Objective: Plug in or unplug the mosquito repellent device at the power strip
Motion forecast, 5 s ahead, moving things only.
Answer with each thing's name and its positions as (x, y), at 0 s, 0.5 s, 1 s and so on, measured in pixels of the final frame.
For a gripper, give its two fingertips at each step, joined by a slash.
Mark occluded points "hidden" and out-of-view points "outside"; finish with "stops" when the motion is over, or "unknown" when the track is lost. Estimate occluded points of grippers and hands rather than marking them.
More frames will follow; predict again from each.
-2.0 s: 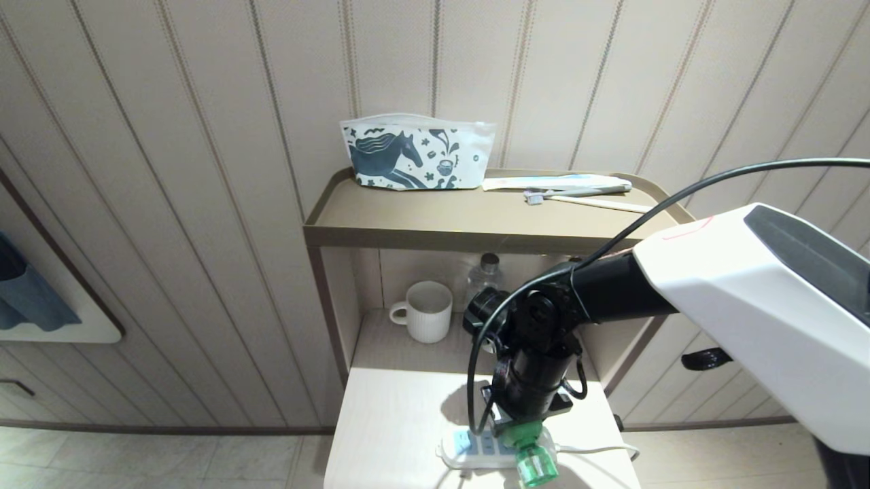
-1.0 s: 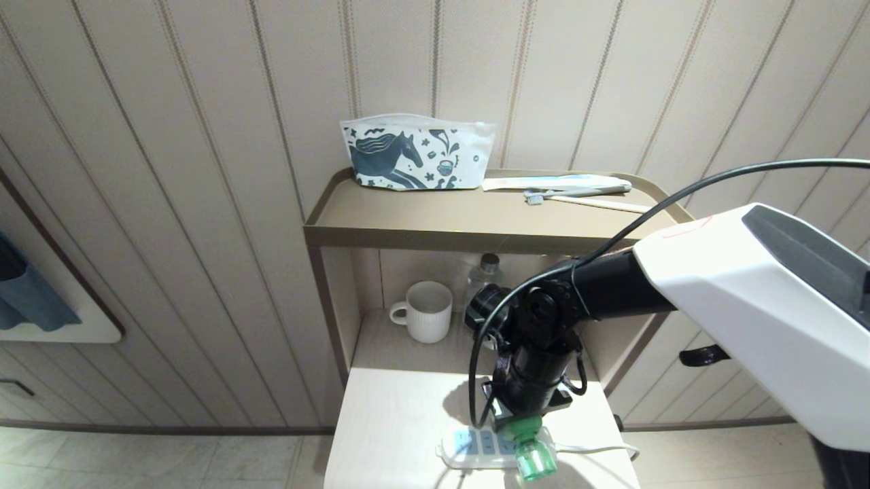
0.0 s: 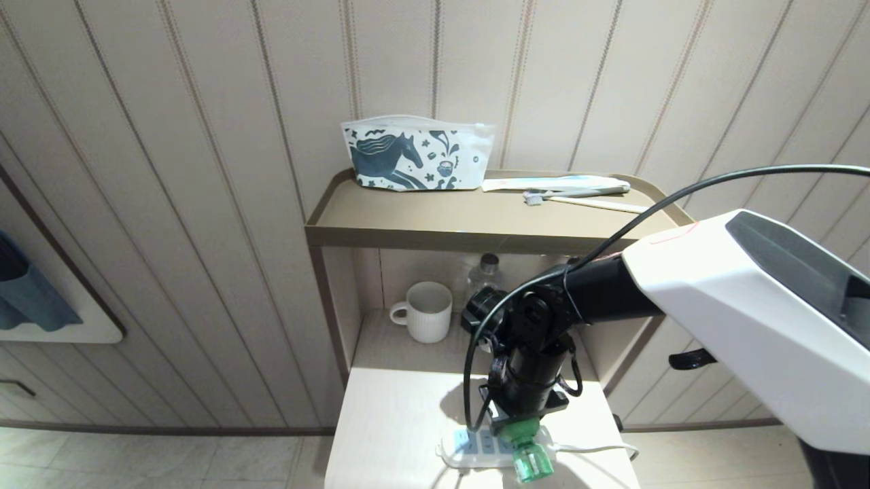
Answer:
robot's right gripper: (492, 435)/(524, 425) (491, 436)/(524, 426) (495, 439)/(527, 430) (488, 430)/(520, 421) (490, 433)/(522, 424) (498, 435)/(531, 426) (495, 432)/(533, 422) (485, 427)/(538, 414) (492, 419)/(555, 403) (529, 425)/(602, 404) (613, 445)/(692, 418)

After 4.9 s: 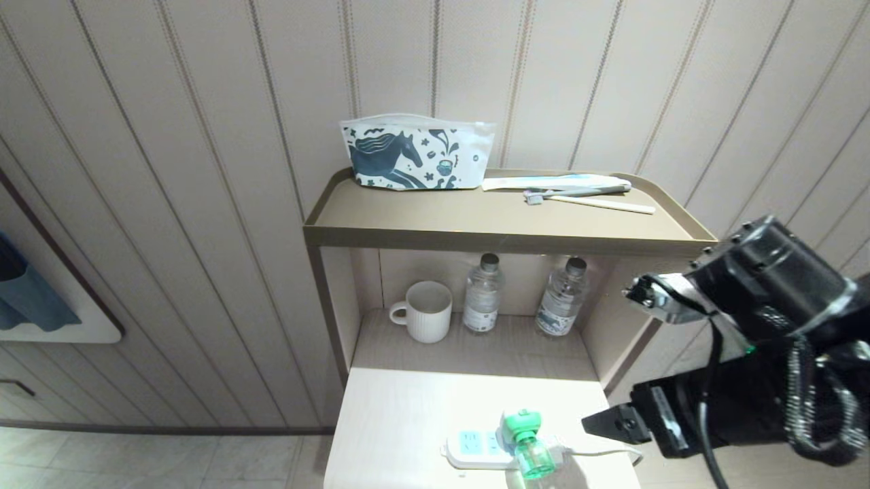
robot's right gripper: (585, 435)/(663, 410) (698, 456)/(785, 428) (777, 469)/outside (825, 463)/outside (858, 470)/outside outside outside outside outside outside outside

